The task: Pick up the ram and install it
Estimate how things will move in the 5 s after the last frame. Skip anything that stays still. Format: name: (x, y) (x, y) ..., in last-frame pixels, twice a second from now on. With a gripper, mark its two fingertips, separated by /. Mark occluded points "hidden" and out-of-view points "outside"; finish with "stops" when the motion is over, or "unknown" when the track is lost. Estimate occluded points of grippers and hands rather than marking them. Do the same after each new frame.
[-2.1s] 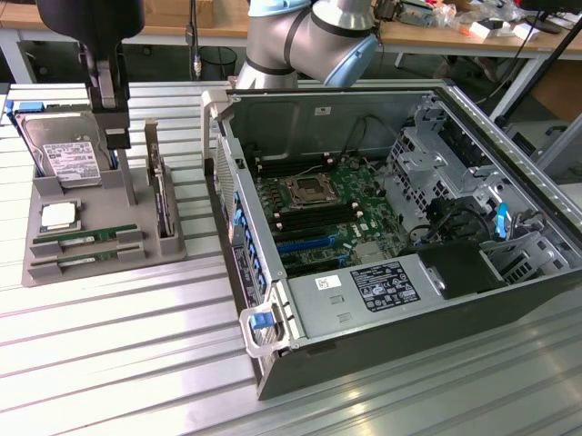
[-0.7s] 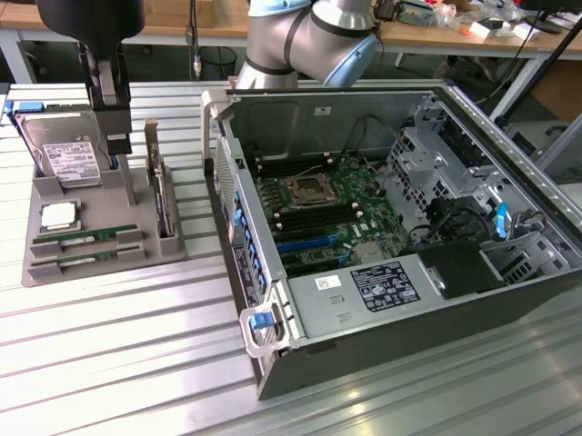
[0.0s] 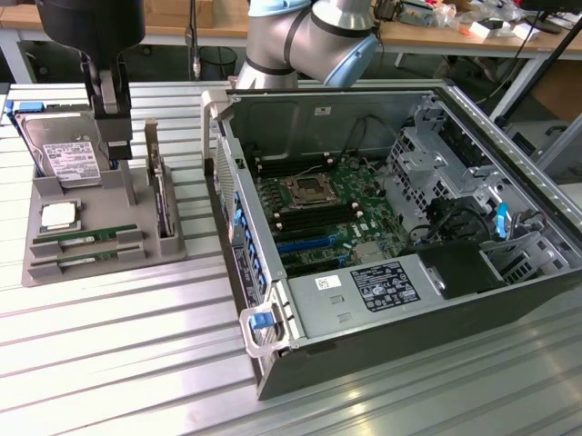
gripper: (120, 146)/(122, 159) (118, 156)/(121, 169) (120, 162)/(121, 174) (121, 164)/(121, 176) (121, 165)/(120, 177) (121, 166)/(120, 179) (121, 167)/(120, 180) stops

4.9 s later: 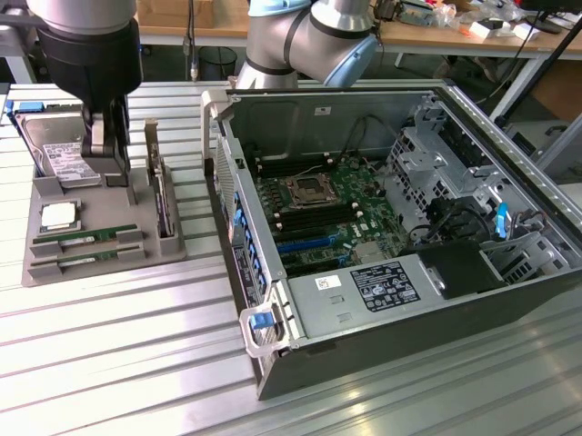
gripper: (122, 171)/(121, 183) (122, 172)/(121, 185) (123, 173)/(121, 186) (123, 174)/(121, 187) (123, 176)/(122, 188) (123, 176)/(122, 189) (124, 178)/(122, 190) (124, 179)/(122, 192) (119, 181)/(117, 194) (114, 183)/(113, 195) (112, 184)/(110, 197)

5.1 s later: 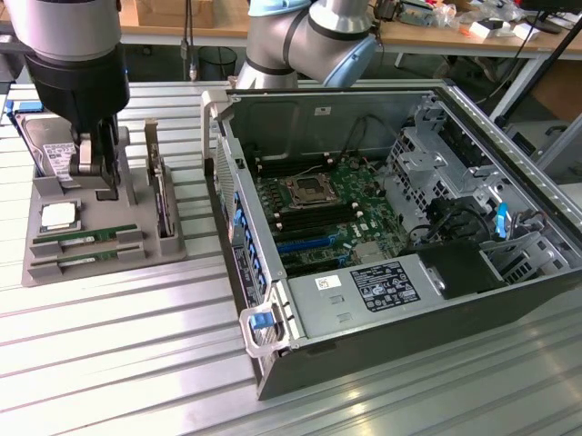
gripper: (112, 185)/(110, 197) (112, 186)/(110, 199) (111, 189)/(110, 201) (111, 191)/(109, 203) (111, 193)/(110, 206) (112, 195)/(111, 208) (113, 198)/(111, 210) (113, 200)/(112, 212) stops

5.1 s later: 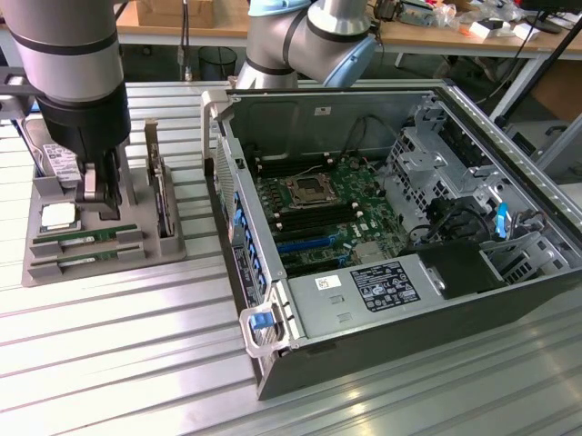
gripper: (114, 204)/(113, 217) (114, 206)/(113, 218) (115, 207)/(113, 219) (115, 209)/(114, 222) (116, 211)/(114, 223) (116, 213)/(115, 225) (117, 215)/(115, 227) (117, 216)/(115, 228) (115, 218)/(114, 230) stops

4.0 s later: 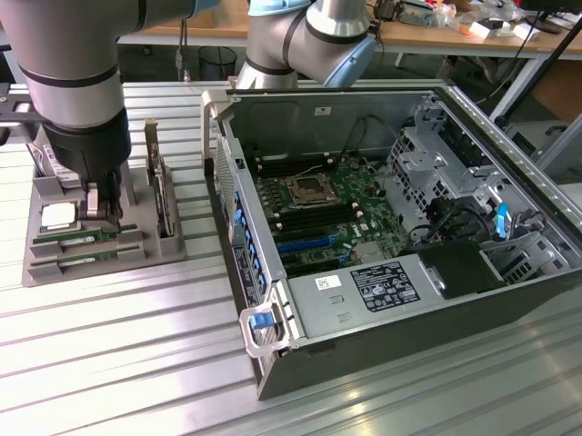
gripper: (115, 218)/(114, 230) (114, 220)/(113, 232) (114, 222)/(113, 234) (114, 225)/(113, 238) (115, 227)/(114, 239) (115, 229)/(114, 241) (116, 230)/(115, 243) (116, 231)/(115, 244) (112, 235)/(110, 247) (106, 238)/(107, 250) (95, 243)/(96, 255)

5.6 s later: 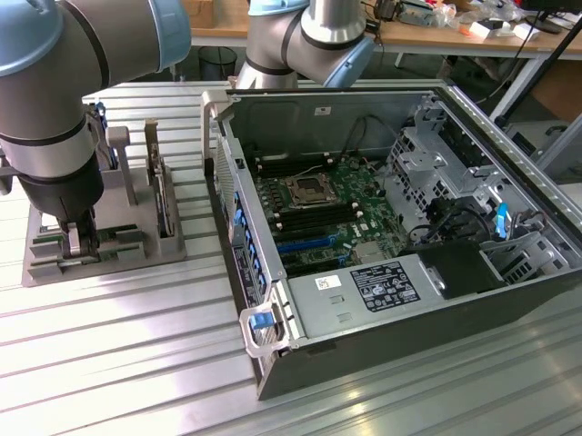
green RAM stick: (85, 258) (85, 257) (85, 256) (84, 255) (84, 254) (82, 251) (81, 247) (79, 243) (77, 241) (76, 238) (74, 234)
gripper: (92, 248)/(93, 260) (92, 248)/(93, 260) (92, 253)/(93, 255) (92, 253)/(92, 254) (91, 249)/(91, 250) (89, 245)/(89, 246) (87, 241)/(87, 242) (86, 238)/(86, 239) (85, 236)/(85, 237) (83, 232)/(83, 234) (81, 229)/(82, 230)

